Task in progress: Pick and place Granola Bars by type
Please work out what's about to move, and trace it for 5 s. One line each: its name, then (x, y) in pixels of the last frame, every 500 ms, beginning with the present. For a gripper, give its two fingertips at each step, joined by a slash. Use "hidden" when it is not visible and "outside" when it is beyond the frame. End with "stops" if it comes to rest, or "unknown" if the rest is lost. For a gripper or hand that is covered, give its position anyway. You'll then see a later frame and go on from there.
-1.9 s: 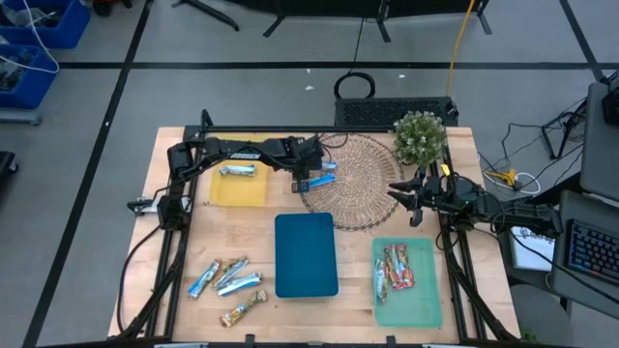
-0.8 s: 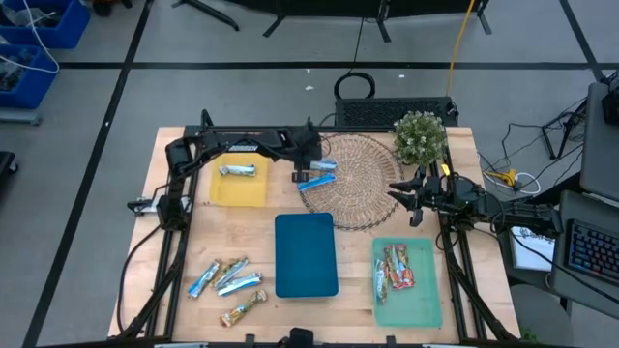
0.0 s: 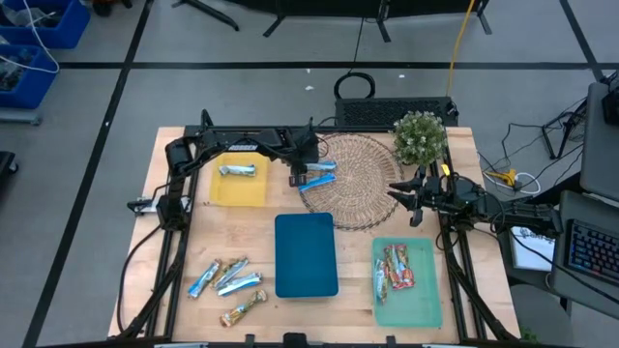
light blue and silver granola bar: (319, 165) (318, 166) (318, 166) (317, 166) (317, 166) (317, 166) (317, 165) (323, 163) (318, 153) (313, 143) (263, 139)
robot's left gripper: (305, 161)/(306, 168) (305, 168)/(306, 175) (305, 163)/(306, 169) (305, 163)/(306, 170) (305, 163)/(306, 170) (304, 165)/(304, 169) (304, 165)/(304, 165) (311, 163)/(311, 164) (316, 151)/(316, 151) (296, 147)/(296, 147) (250, 151)/(250, 151)

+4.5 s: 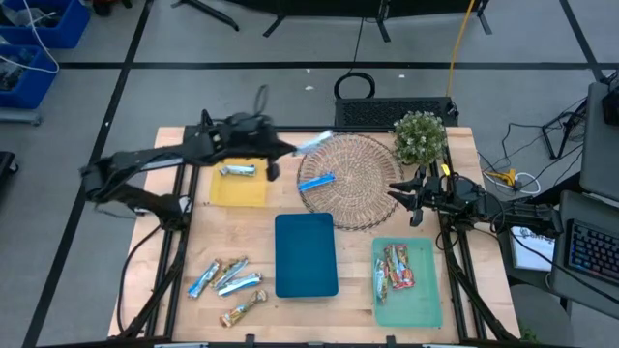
light blue and silver granola bar: (313, 143) (263, 139) (239, 150) (242, 150) (245, 151) (238, 152) (231, 153) (224, 154) (230, 162) (236, 168) (231, 163)
robot's left gripper: (296, 147)/(296, 147) (250, 151)/(250, 151) (230, 162)/(230, 162) (227, 164)/(227, 164) (237, 163)/(237, 163) (239, 167)/(239, 167) (228, 166)/(228, 166) (219, 159)/(219, 159) (225, 167)/(225, 167) (230, 175)/(230, 175) (225, 168)/(225, 168)

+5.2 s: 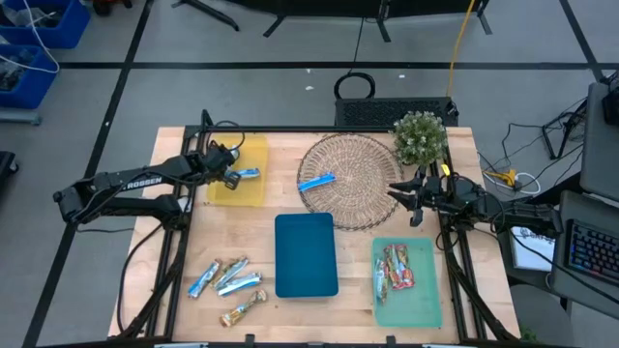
robot's left gripper: (223, 166)/(223, 166) (223, 166)/(224, 166) (225, 159)/(231, 163) (244, 151)/(252, 157) (274, 151)/(277, 160) (281, 173)/(282, 183) (285, 178)/(285, 189) (308, 167)/(311, 177) (311, 169)/(315, 178) (307, 175)/(311, 183) (307, 177)/(311, 186)

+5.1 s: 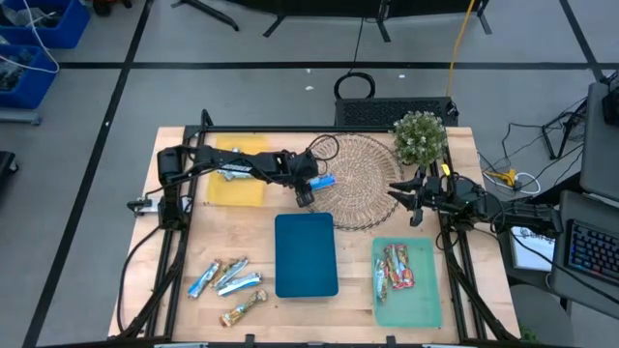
bright blue granola bar: (316, 184) (317, 185) (316, 183) (314, 178) (313, 176) (312, 175) (312, 174) (312, 172) (312, 170) (304, 174) (293, 178)
robot's left gripper: (307, 178)/(311, 186) (309, 184)/(311, 193) (304, 174)/(307, 183) (301, 165)/(303, 175) (305, 168)/(304, 177) (305, 166)/(305, 175) (304, 166)/(305, 176) (304, 169)/(304, 178) (304, 170)/(304, 170) (306, 164)/(307, 164) (302, 178)/(302, 178)

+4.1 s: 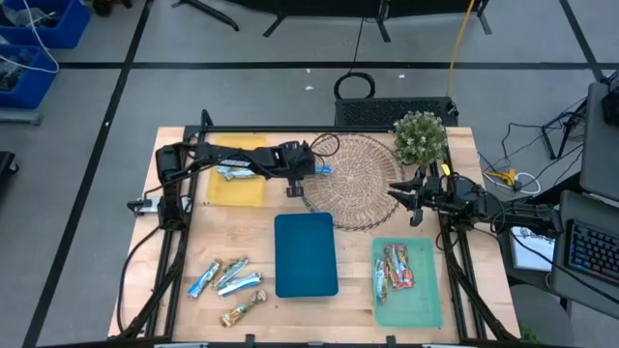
bright blue granola bar: (312, 170) (301, 175) (290, 179) (276, 182) (252, 174) (236, 152) (231, 156) (229, 175) (225, 186) (224, 190) (225, 192)
robot's left gripper: (303, 169)/(303, 170) (308, 163)/(308, 163) (297, 180)/(297, 181) (271, 186)/(271, 186) (250, 178)/(250, 178) (231, 157)/(231, 157) (229, 164)/(229, 165) (222, 187)/(223, 187) (223, 197)/(223, 197) (214, 198)/(214, 198) (213, 197)/(214, 198)

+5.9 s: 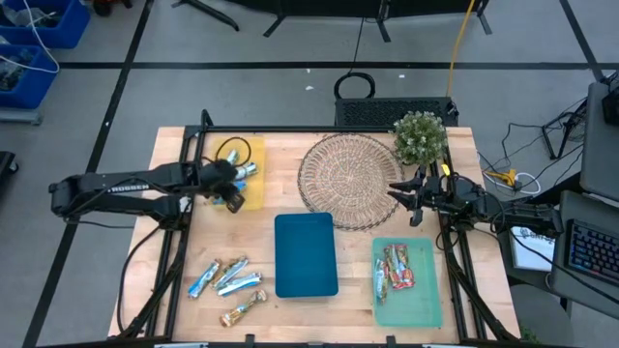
robot's left gripper: (239, 189)/(240, 190) (256, 221)/(256, 223) (256, 227)/(256, 229) (236, 259)/(236, 259) (208, 267)/(208, 267) (205, 271)/(208, 272) (202, 270)/(209, 274) (207, 272)/(213, 276) (209, 273)/(210, 274) (209, 272)/(210, 273) (221, 256)/(221, 256)

